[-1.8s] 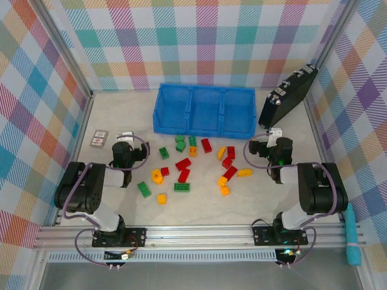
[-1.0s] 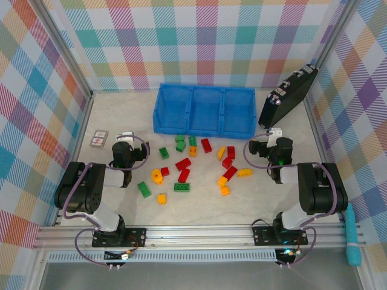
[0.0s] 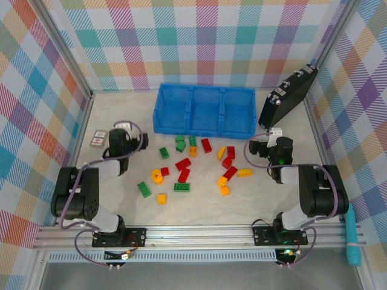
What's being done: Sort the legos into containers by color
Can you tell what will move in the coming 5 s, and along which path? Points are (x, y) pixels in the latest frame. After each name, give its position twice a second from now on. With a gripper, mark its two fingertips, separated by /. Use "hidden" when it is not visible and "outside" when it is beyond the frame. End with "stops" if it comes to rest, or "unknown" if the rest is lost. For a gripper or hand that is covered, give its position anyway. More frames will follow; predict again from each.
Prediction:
long yellow lego brick: (244, 173) (244, 173) (244, 173) (244, 173) (244, 173) (245, 174) (245, 174) (246, 137) (238, 123) hidden hidden
robot's left gripper: (122, 136)/(142, 135) (95, 74)/(124, 76) (90, 90)/(121, 94) (112, 96)/(140, 104) (114, 96)/(142, 104) (107, 79)/(139, 86) (117, 85)/(147, 95) (119, 86)/(148, 99) (125, 85)/(154, 98) (123, 83)/(152, 95) (121, 83)/(150, 95)
robot's right gripper: (254, 140)/(273, 139) (260, 124)/(280, 129) (261, 154)/(272, 168) (248, 170)/(259, 184) (245, 167)/(255, 181) (242, 168)/(250, 179) (245, 172)/(250, 177) (245, 129)/(251, 132) (235, 115)/(241, 115) (230, 114)/(241, 114) (231, 129)/(247, 132)

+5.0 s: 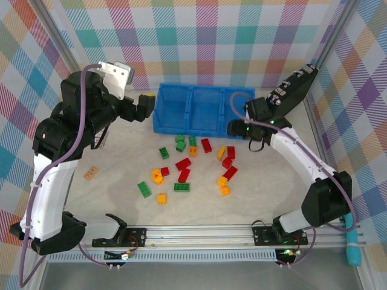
small red lego brick: (227, 163) (227, 163) (227, 163) (227, 163) hidden hidden hidden (233, 116) hidden hidden (204, 109)
robot's left gripper: (121, 83)/(150, 95) (125, 83)/(154, 95) (123, 85)/(152, 97) (118, 87)/(148, 99) (116, 86)/(146, 99) (122, 86)/(152, 100) (125, 87)/(154, 101) (121, 87)/(151, 102) stops
robot's right gripper: (231, 131)/(246, 133) (220, 159)/(238, 162) (222, 163)/(236, 165) (223, 161)/(232, 162) (229, 134)/(238, 134) (234, 113)/(243, 113) (229, 113)/(239, 114) (230, 113)/(238, 113) (220, 89)/(228, 89) (203, 97)/(210, 97) (200, 104)/(208, 103)

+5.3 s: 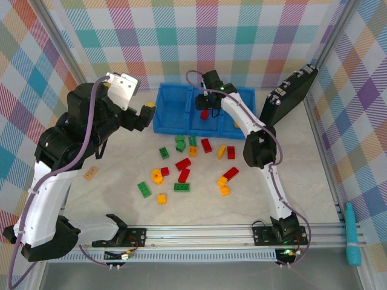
small red lego brick: (204, 114) (213, 105) stops
curved yellow lego brick: (221, 152) (221, 152) (221, 152) (221, 152) (220, 153) (221, 150) (227, 132) (233, 114) hidden (234, 118) (234, 118)
robot's left gripper: (119, 88)/(149, 103) (117, 89)/(148, 104) (118, 94)/(148, 109) (119, 94)/(148, 110) (120, 95)/(149, 111) (120, 95)/(149, 111) (118, 95)/(147, 111) (118, 94)/(147, 110) (112, 93)/(143, 109) (114, 95)/(145, 110) (113, 96)/(143, 112)
robot's right gripper: (199, 106)/(209, 105) (207, 105)/(219, 103) (220, 140)/(230, 141) (216, 144)/(225, 144) (217, 147)/(227, 147) (217, 152)/(224, 152) (224, 140)/(230, 140) (232, 109)/(239, 108) (236, 122)/(244, 122) (236, 154)/(249, 155) (228, 154)/(243, 154)

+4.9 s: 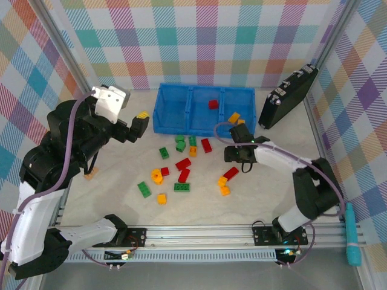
red lego brick: hidden (235, 155) hidden hidden hidden (207, 115) hidden (207, 115) (207, 115) hidden (207, 115)
red lego brick: (206, 146) (206, 146) (206, 146) (206, 146) (206, 146) (206, 146) (206, 146) (206, 146) (206, 146) (209, 144) (205, 110)
robot's right gripper: (229, 156)/(244, 156) (230, 154)/(239, 154) (230, 141)/(236, 141) (211, 99)/(217, 98) (199, 109)/(205, 107) (199, 113)/(207, 110) (201, 130)/(213, 126) (202, 149)/(217, 144) (203, 148)/(212, 144) (207, 144)/(213, 142) (201, 103)/(207, 101)

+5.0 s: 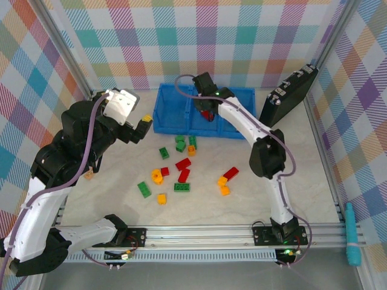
red lego brick: (205, 110) hidden (204, 124) stops
robot's left gripper: (117, 97)/(146, 115) (117, 95)/(146, 113) (117, 95)/(146, 113) (119, 92)/(148, 111) (126, 94)/(153, 113) (127, 97)/(154, 116) (123, 99)/(151, 118) stops
robot's right gripper: (201, 103)/(207, 101) (202, 116)/(208, 114) (201, 121)/(211, 118) (209, 113)/(223, 111) (232, 164)/(247, 170) (230, 168)/(242, 179) (225, 168)/(236, 177) (232, 169)/(238, 173) (236, 112)/(242, 113) (233, 110)/(239, 111) (217, 92)/(222, 94)

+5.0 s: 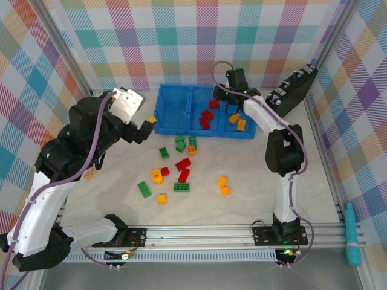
small yellow lego brick: (222, 181) (222, 181) (222, 181) (222, 181) (222, 181) (222, 181) (222, 181) (224, 182) hidden hidden (229, 115)
robot's left gripper: (123, 98)/(151, 117) (121, 97)/(149, 116) (121, 97)/(149, 115) (121, 96)/(149, 114) (120, 96)/(149, 114) (123, 96)/(151, 114) (118, 96)/(147, 114) (117, 97)/(146, 114) stops
robot's right gripper: (216, 92)/(222, 94) (200, 99)/(206, 98) (203, 107)/(210, 106) (200, 107)/(210, 106) (207, 115)/(223, 114) (221, 173)/(239, 176) (218, 180)/(232, 183) (222, 180)/(229, 181) (240, 133)/(247, 135) (231, 110)/(237, 111) (229, 107)/(239, 108)

